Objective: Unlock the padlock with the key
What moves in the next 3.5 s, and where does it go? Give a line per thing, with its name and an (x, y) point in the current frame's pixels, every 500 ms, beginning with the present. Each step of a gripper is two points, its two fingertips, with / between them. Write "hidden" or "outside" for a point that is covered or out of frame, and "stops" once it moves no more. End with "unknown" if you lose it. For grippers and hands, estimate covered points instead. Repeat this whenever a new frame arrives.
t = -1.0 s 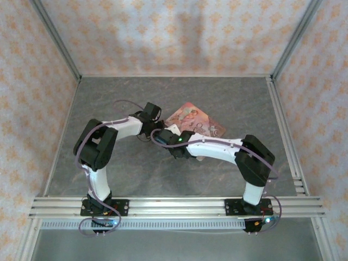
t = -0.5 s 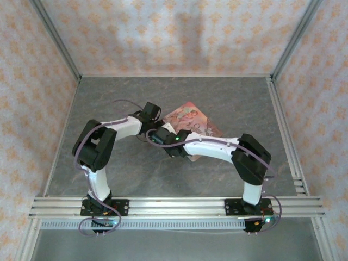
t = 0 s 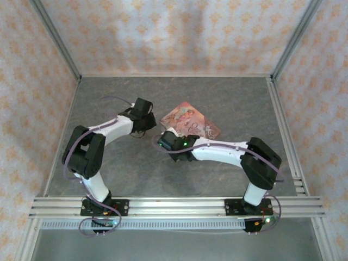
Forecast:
pink illustrated book-shaped box: (191, 129) (191, 132) (195, 133) (196, 134) (196, 134) (196, 134) (201, 130) (201, 130)
robot's left gripper: (151, 124)/(151, 124) (159, 120)/(159, 120) (162, 125)/(163, 125) (144, 125)/(147, 123) (122, 131)/(130, 126) (116, 138)/(125, 133) (112, 128)/(131, 120) (97, 126)/(117, 120)
robot's right gripper: (179, 147)/(179, 147) (178, 148)/(178, 148) (167, 140)/(167, 140) (174, 144)/(174, 144) (156, 138)/(156, 138) (147, 136)/(153, 134) (189, 106)/(209, 105) (235, 120)/(255, 126)

